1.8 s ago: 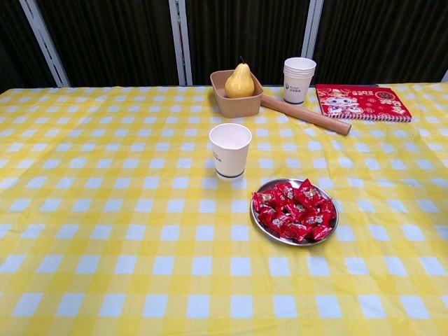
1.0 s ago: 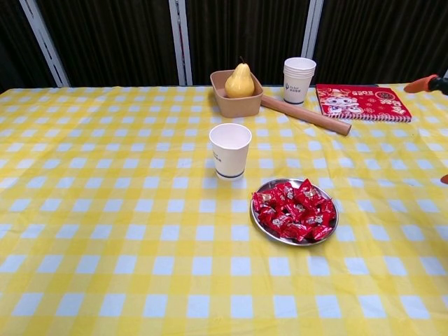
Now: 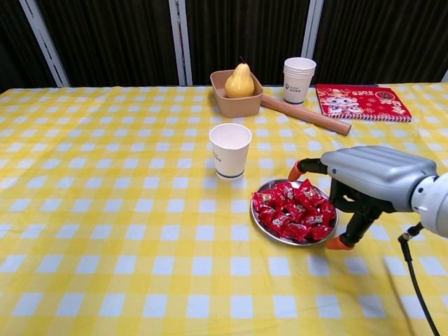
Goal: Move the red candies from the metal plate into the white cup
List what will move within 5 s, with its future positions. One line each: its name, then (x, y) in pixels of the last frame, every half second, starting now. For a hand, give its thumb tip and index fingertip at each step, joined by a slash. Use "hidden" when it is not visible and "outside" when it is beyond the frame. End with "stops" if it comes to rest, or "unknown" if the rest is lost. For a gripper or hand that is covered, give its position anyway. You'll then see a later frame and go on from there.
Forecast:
red wrapped candy: (321, 232) (321, 232) (321, 232) (322, 232) (323, 232) (320, 221) (289, 179) (245, 133) hidden hidden hidden
robot hand with orange fingertips: (326, 245)/(290, 180) (324, 235)/(316, 213) (323, 237)/(318, 219) (322, 240)/(319, 224) (319, 239)/(321, 229) (313, 224)/(319, 218) (285, 182)/(292, 178) (245, 138)/(251, 134) (228, 134)/(227, 126) (247, 148)/(238, 134) (283, 181)/(274, 170)

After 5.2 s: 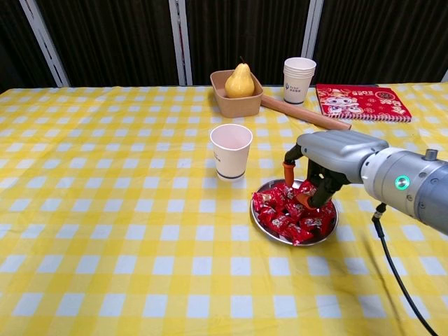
red wrapped candy: (303, 200) (307, 204) (298, 192) (269, 123) (244, 125) hidden hidden hidden hidden hidden hidden
red wrapped candy: (263, 200) (263, 200) (263, 200) (263, 200) (263, 200) (263, 200) (263, 200) (263, 200) (263, 200) (268, 202) (264, 162)
red wrapped candy: (286, 191) (288, 192) (289, 195) (290, 195) stops
robot hand with orange fingertips: (298, 197)/(289, 187) (305, 209)/(302, 202) (290, 194)/(293, 190) (260, 125)/(265, 121) (236, 128)/(240, 124) (232, 124)/(228, 118) (260, 156)/(252, 146) (287, 204)/(277, 188) (279, 209)/(270, 192) (274, 210)/(276, 200) (269, 168)/(271, 160)

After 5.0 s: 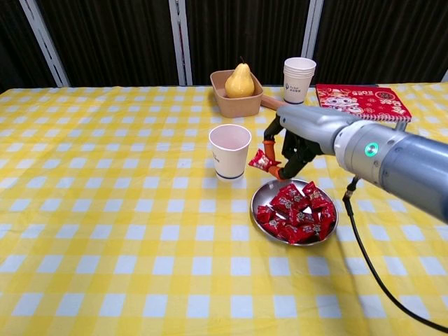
red wrapped candy: (264, 162) (245, 134) (237, 150) (230, 150) stops
robot hand with orange fingertips: (269, 168)/(271, 160) (248, 132)/(249, 125) (234, 129)/(232, 124) (256, 145)/(253, 140) (291, 187)/(283, 176) (294, 209)/(285, 195) (292, 210)/(291, 205) (289, 203)/(292, 200) (293, 201)/(289, 192) (302, 207)/(295, 196) (293, 204)/(291, 195)

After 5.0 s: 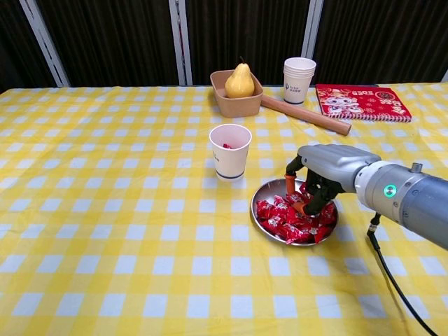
red wrapped candy: (297, 200) (282, 167) (242, 125) (231, 125) hidden hidden hidden hidden hidden hidden hidden
red wrapped candy: (326, 214) (326, 214) (326, 214) (326, 214) (326, 214) (326, 214) (326, 214) (323, 216) (320, 216) (311, 209) (277, 148)
red wrapped candy: (312, 195) (312, 195) (312, 195) (312, 195) (312, 195) (312, 195) (313, 196) (317, 201) (324, 206) (321, 209) (321, 209)
robot hand with orange fingertips: (293, 204)/(291, 195) (279, 172)/(276, 161) (239, 129)/(237, 119) (231, 130)/(226, 121) (243, 144)/(236, 134) (294, 189)/(280, 172) (322, 215)/(303, 191) (332, 224)/(313, 199) (328, 223)/(319, 208) (314, 209)/(310, 200) (280, 149)/(278, 139)

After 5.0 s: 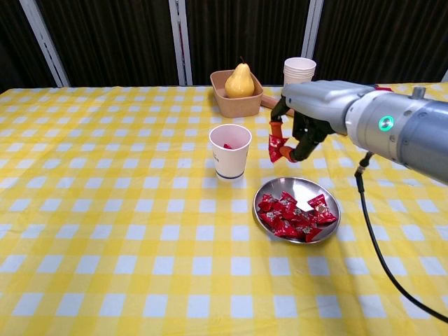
red wrapped candy: (277, 148) (238, 127) (228, 145) (226, 148) stops
red wrapped candy: (286, 230) (286, 230) (286, 230) (286, 230) (286, 230) (286, 230) (289, 234) (286, 232) (279, 194) (255, 144) (239, 140)
robot hand with orange fingertips: (280, 149)/(278, 139) (242, 129)/(239, 120) (240, 131)/(231, 117) (273, 171)/(258, 150) (309, 219)/(290, 196) (301, 234)/(283, 211) (295, 242)/(284, 226) (287, 238)/(280, 228) (278, 199)/(274, 192) (253, 149)/(250, 142) (238, 135)/(233, 128)

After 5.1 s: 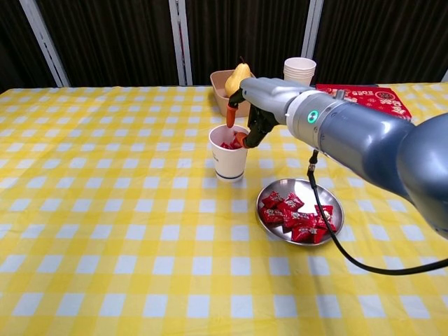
red wrapped candy: (325, 217) (325, 217) (325, 217) (325, 217) (325, 218) (316, 209) (288, 165) (249, 134) (243, 134) (242, 139) (242, 139)
robot hand with orange fingertips: (236, 134)/(230, 127) (260, 156)/(248, 140) (292, 188)/(278, 167) (320, 220)/(304, 194) (325, 228)/(316, 211) (314, 218)/(312, 204) (285, 173)/(283, 162) (246, 142)/(245, 131) (239, 142)/(237, 129) (239, 140)/(231, 122) (283, 197)/(268, 171)

